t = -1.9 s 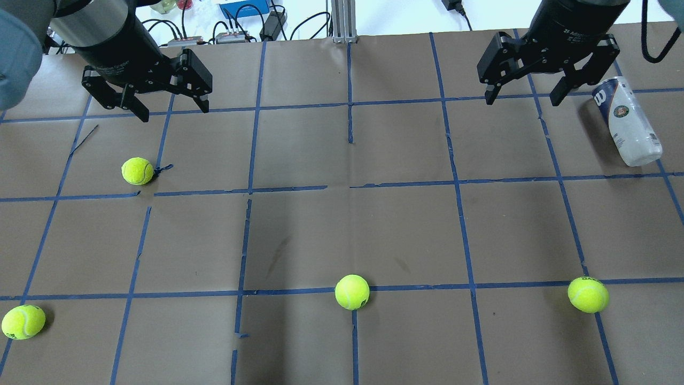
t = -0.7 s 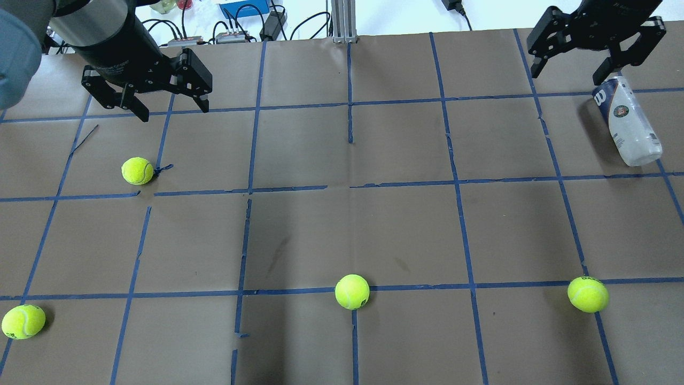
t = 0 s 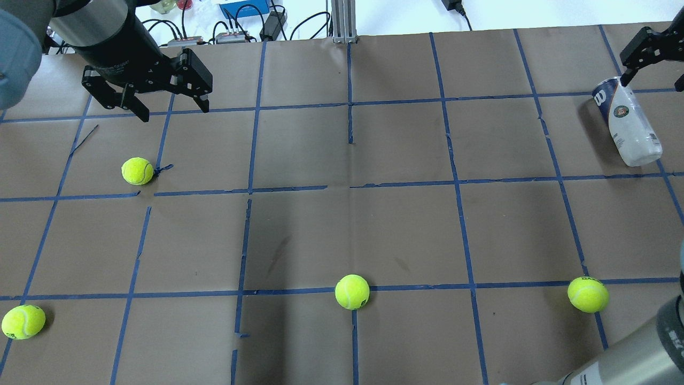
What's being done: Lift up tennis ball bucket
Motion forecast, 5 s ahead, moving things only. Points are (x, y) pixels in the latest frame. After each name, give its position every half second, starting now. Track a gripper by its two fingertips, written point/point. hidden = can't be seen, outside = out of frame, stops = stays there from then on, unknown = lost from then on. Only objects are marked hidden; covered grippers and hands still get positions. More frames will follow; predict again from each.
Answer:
white and blue tennis ball can: (627, 121) (627, 121) (627, 121) (627, 121) (626, 117) (587, 97) (475, 94) (343, 141) (317, 165) (315, 171) (315, 174)
robot's right gripper: (626, 86)/(674, 89) (616, 89)/(658, 87) (617, 109)/(656, 106) (610, 122)/(647, 120) (616, 120)/(642, 117) (547, 99)/(566, 93) (419, 112)/(429, 98) (338, 156)/(341, 136) (319, 176)/(320, 155) (322, 190)/(322, 161) (324, 191)/(324, 155)

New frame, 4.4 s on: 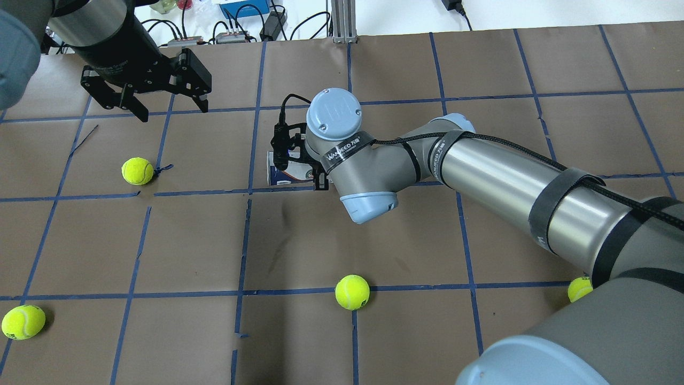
white and blue tennis ball can: (315, 170) (315, 173) (314, 176) (314, 178) (314, 178) (314, 178) (314, 178) (316, 177) (313, 159) (298, 133) (259, 108)
robot's left gripper: (149, 117)/(204, 108) (149, 117)/(204, 109) (156, 126)/(208, 120) (195, 135)/(236, 127) (207, 152)/(235, 141) (248, 169)/(266, 152) (269, 176)/(284, 159) (279, 175)/(289, 164) (288, 150)/(290, 147) (275, 106)/(276, 104) (259, 81)/(261, 80)
robot's right gripper: (321, 186)/(321, 159) (323, 194)/(324, 157) (343, 161)/(350, 124) (424, 126)/(444, 89) (482, 119)/(517, 90) (520, 124)/(568, 106) (495, 130)/(554, 122) (493, 116)/(553, 113) stops

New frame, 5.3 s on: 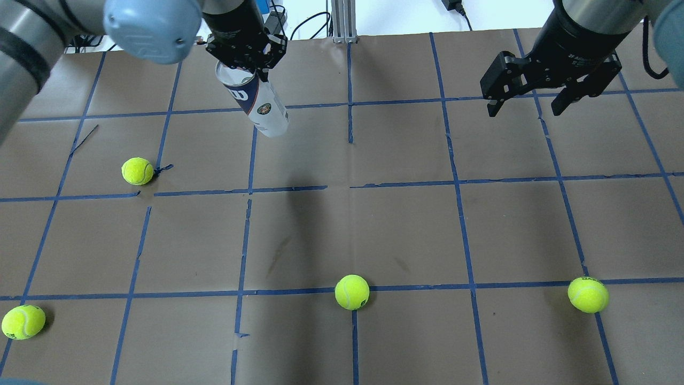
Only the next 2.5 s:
white and blue tennis ball can: (253, 98) (285, 96) (291, 104) stops
robot's left gripper: (277, 73)/(280, 74) (302, 81)/(305, 82) (300, 87)/(302, 88) (292, 91)/(300, 93) (276, 75)/(305, 82) (218, 69)/(266, 77)

